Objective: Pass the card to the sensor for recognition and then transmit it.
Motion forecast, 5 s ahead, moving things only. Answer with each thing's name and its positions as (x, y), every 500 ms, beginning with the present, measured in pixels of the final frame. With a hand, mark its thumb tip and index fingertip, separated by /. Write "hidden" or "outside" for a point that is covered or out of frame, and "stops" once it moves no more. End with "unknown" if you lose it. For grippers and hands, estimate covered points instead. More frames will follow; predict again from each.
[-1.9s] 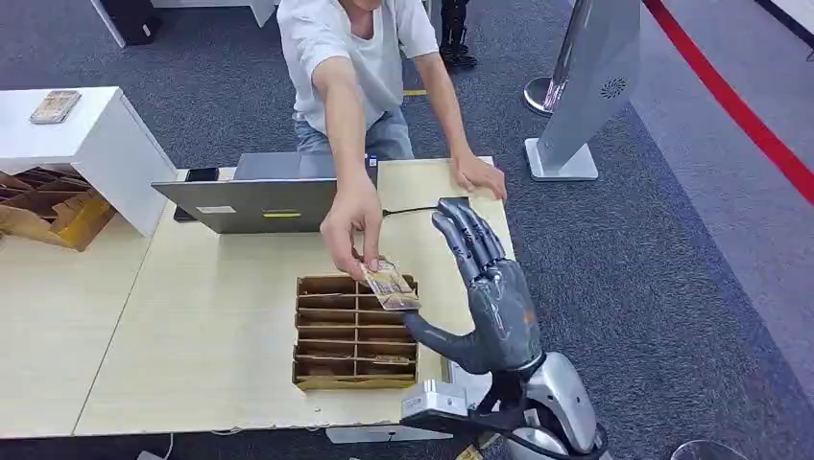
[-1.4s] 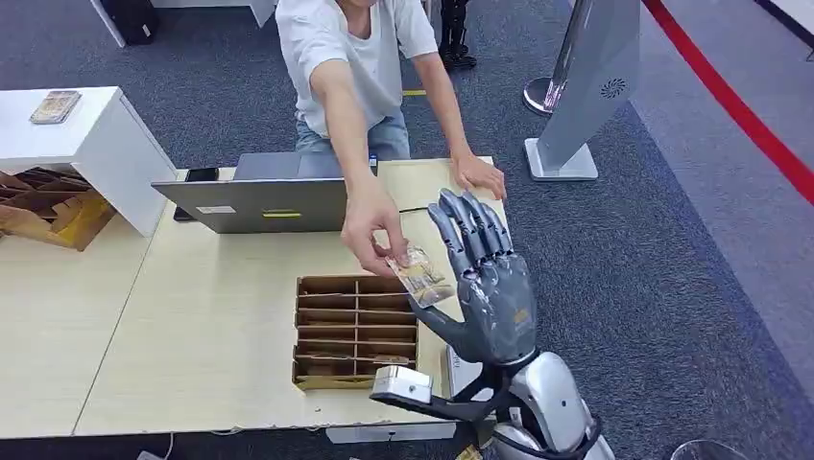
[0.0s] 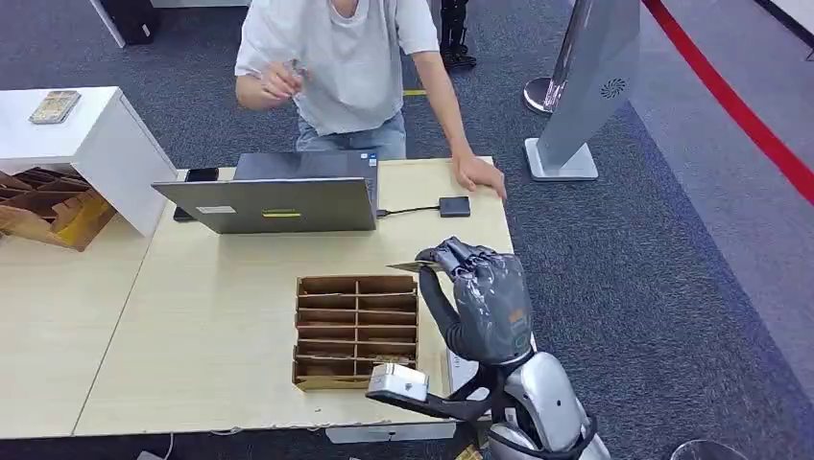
yellow printed card: (416, 266) (410, 274) (422, 289) (438, 305) (446, 317) (454, 329) (454, 339) (458, 346) (463, 347) (466, 351) (470, 356)
robot hand: (425, 269)/(418, 258) (422, 278)/(415, 264) (434, 294)/(430, 277) (449, 309)/(448, 291) (455, 321)/(456, 303) (462, 333)/(463, 315) (463, 340)/(461, 324) (468, 346)/(466, 328) (473, 347)/(471, 328) (479, 349)/(477, 330) (484, 355)/(484, 334)
human hand on the left: (301, 80)/(294, 90) (211, 159)/(196, 156) (200, 166)/(188, 163) (219, 162)/(211, 160) (266, 156)/(268, 157) (314, 149)/(324, 154) (316, 159)/(330, 154) (317, 158)/(331, 154) (359, 150)/(379, 150) (366, 153)/(385, 156) (366, 153)/(385, 158)
human hand on the right: (472, 188)/(501, 196) (468, 173)/(492, 178) (471, 170)/(488, 173) (472, 171)/(484, 174) (472, 173)/(484, 174) (472, 175)/(483, 174) (470, 174)/(483, 174) (472, 174)/(483, 174) (468, 178)/(486, 174) (468, 181)/(494, 180) (468, 182)/(497, 182)

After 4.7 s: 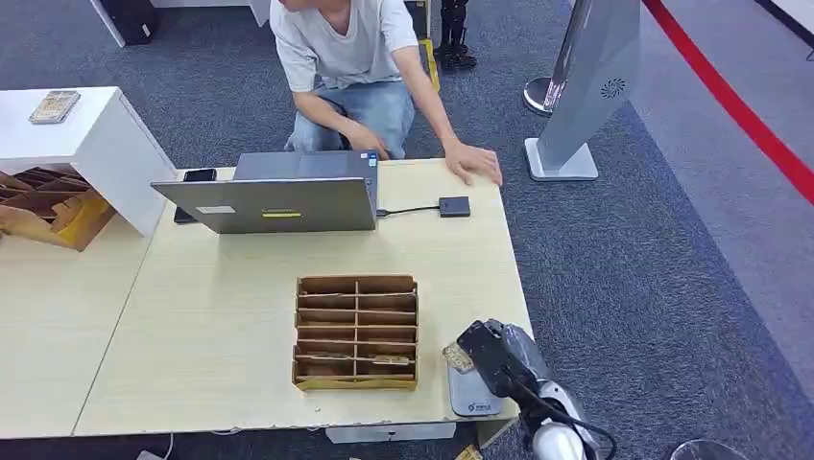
yellow printed card: (467, 352) (472, 358) (474, 362) (474, 363) (474, 363) (474, 363) (476, 358) (477, 341) (474, 310) (480, 290) (467, 278)
robot hand: (481, 349)/(480, 330) (486, 357)/(487, 336) (488, 362)/(488, 341) (488, 363)/(488, 342) (488, 363)/(488, 342) (488, 363)/(489, 341) (489, 355)/(491, 334) (490, 338)/(493, 318) (486, 313)/(491, 294) (492, 292)/(500, 273) (484, 280)/(487, 261)
human hand on the left: (369, 154)/(387, 158) (365, 153)/(384, 158) (364, 152)/(383, 158) (365, 153)/(384, 158) (366, 154)/(385, 158) (366, 154)/(385, 158) (365, 154)/(384, 158) (365, 154)/(384, 157) (365, 154)/(384, 157) (371, 150)/(387, 150) (382, 138)/(395, 135)

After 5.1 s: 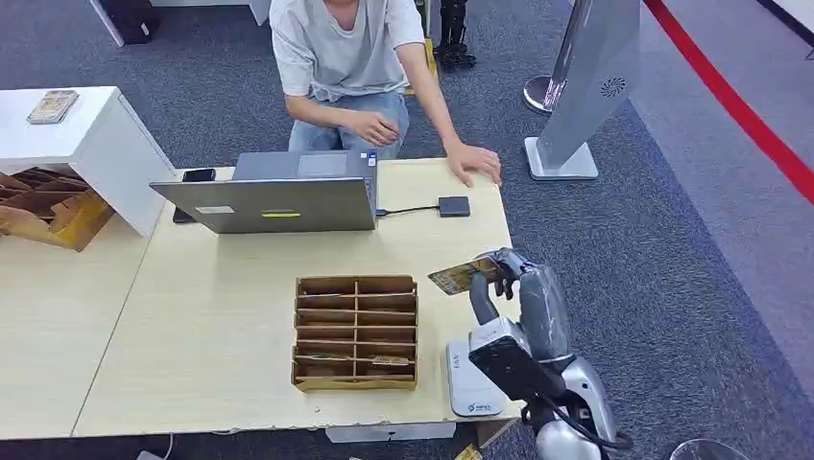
yellow printed card: (462, 274) (439, 268) (417, 261) (398, 253) (381, 245) (364, 237) (326, 140) (301, 31) (370, 101) (385, 135) (383, 141)
robot hand: (480, 277)/(481, 258) (457, 270)/(457, 251) (434, 262)/(433, 243) (412, 262)/(416, 230) (392, 266)/(405, 212) (371, 270)/(393, 195) (361, 268)/(387, 185) (363, 266)/(387, 182) (379, 291)/(392, 196) (393, 333)/(401, 225) (379, 366)/(398, 252)
human hand on the left: (385, 135)/(398, 131) (377, 160)/(392, 127) (368, 184)/(385, 122) (362, 201)/(381, 139) (356, 211)/(377, 170) (351, 222)/(373, 200) (342, 156)/(343, 128) (340, 69)/(319, 34) (365, 102)/(379, 116) (385, 121)/(390, 139) (386, 128)/(388, 143)

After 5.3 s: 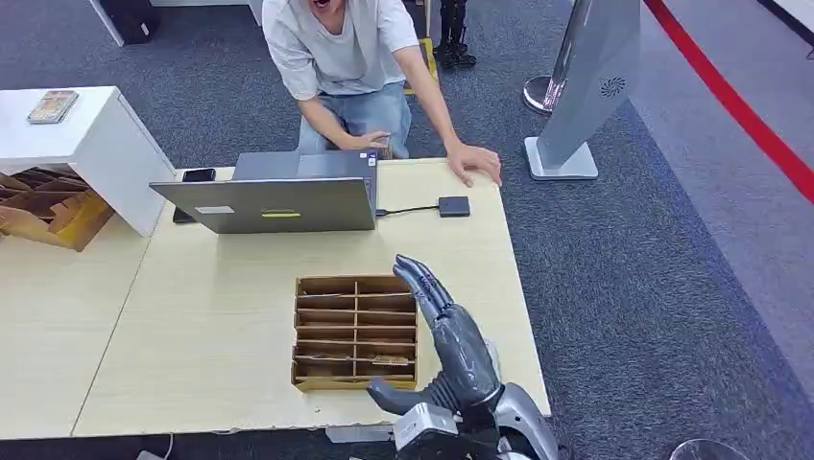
robot hand: (371, 386)/(396, 268) (375, 388)/(389, 280) (380, 389)/(383, 292) (383, 391)/(378, 302) (385, 394)/(377, 309) (387, 398)/(376, 315) (388, 398)/(376, 324) (391, 392)/(380, 338) (392, 389)/(382, 342) stops

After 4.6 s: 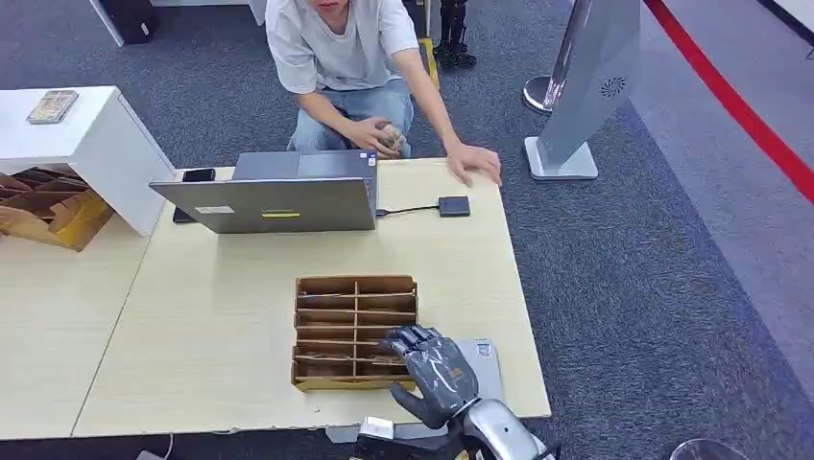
yellow printed card: (390, 362) (390, 362) (390, 362) (390, 362) (390, 362) (390, 362) (391, 363) (392, 365) (395, 358) (399, 351) (409, 331)
robot hand: (393, 386)/(383, 342) (394, 385)/(384, 343) (394, 384)/(385, 345) (394, 384)/(387, 347) (396, 382)/(387, 349) (396, 382)/(387, 349) (396, 376)/(388, 354) (396, 370)/(389, 358) (398, 363)/(393, 351) (401, 356)/(396, 343) (412, 335)/(408, 324)

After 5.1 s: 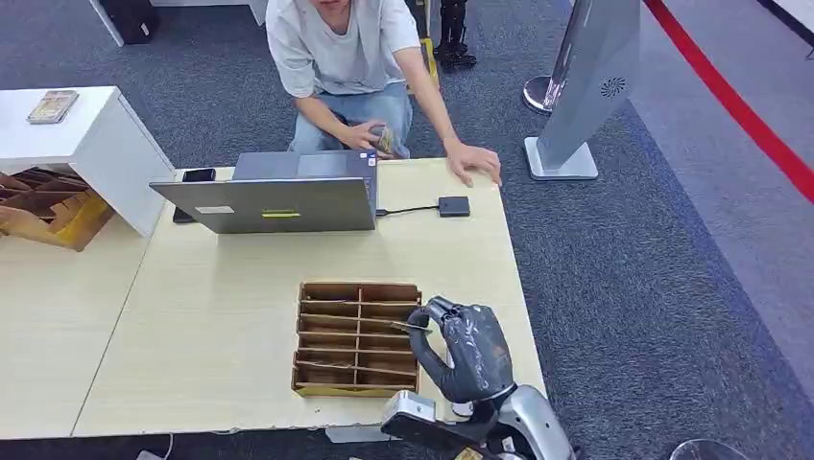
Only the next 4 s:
yellow printed card: (382, 140) (357, 91) (345, 69) (320, 139) (337, 205) (335, 208) (329, 205) (334, 161) (338, 112)
yellow printed card: (411, 327) (416, 306) (411, 257) (392, 219) (362, 207) (343, 208) (335, 203) (338, 158) (345, 108)
robot hand: (415, 330)/(411, 319) (420, 311)/(416, 300) (408, 260)/(404, 249) (392, 224)/(386, 212) (368, 212)/(361, 200) (349, 217)/(344, 200) (323, 249)/(325, 187) (317, 297)/(329, 175) (342, 319)/(354, 188)
human hand on the left: (382, 123)/(379, 139) (356, 78)/(364, 104) (341, 50)/(350, 74) (294, 119)/(348, 148) (309, 200)/(355, 196) (313, 204)/(344, 207) (312, 197)/(339, 203) (320, 152)/(346, 162) (326, 104)/(355, 117)

